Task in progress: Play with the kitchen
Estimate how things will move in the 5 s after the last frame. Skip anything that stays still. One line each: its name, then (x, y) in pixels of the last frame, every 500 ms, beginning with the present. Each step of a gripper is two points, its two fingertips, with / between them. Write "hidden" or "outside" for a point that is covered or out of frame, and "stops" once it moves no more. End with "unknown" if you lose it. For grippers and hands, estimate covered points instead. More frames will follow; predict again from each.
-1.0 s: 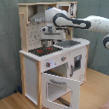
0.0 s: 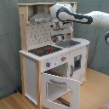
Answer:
small silver pot: (58, 39) (61, 38) (63, 38) (65, 38) (67, 38) (69, 39) (70, 40) (71, 41) (73, 40) (72, 39) (70, 40)
gripper: (64, 38)/(64, 38) (67, 38)/(67, 38) (69, 37)/(69, 37) (71, 37)/(71, 37) (73, 38)/(73, 38) (74, 39)/(74, 39) (75, 40)/(75, 40) (76, 41)/(76, 41) (78, 40)/(78, 40) (77, 39)/(77, 39) (75, 41)/(75, 41)

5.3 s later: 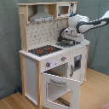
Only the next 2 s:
small silver pot: (69, 43) (67, 44) stops
gripper: (74, 43)/(74, 43) (71, 46)/(71, 46) (68, 45)/(74, 47) (67, 44)/(73, 47) (65, 41)/(72, 44)

